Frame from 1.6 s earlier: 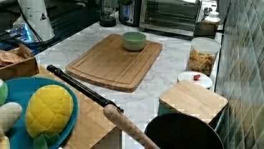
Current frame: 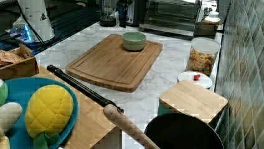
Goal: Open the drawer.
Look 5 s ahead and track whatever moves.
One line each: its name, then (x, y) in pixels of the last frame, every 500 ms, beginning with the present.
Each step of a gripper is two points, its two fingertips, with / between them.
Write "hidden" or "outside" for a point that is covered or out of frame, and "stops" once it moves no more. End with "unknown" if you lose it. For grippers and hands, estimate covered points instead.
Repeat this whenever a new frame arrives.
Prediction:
wooden drawer with black handle: (82, 91) (82, 91) (82, 91) (82, 91) (82, 91) (82, 91) (82, 91) (82, 91) (88, 89) (95, 85) (100, 83)
black robot gripper: (98, 20)/(123, 27) (91, 46)/(117, 45) (86, 65)/(113, 59) (84, 73)/(111, 67) (81, 81)/(110, 76) (78, 86)/(107, 84) (74, 89)/(104, 93) (79, 91)/(107, 94) (88, 88)/(116, 91) (98, 83)/(125, 87) (104, 81)/(131, 84)

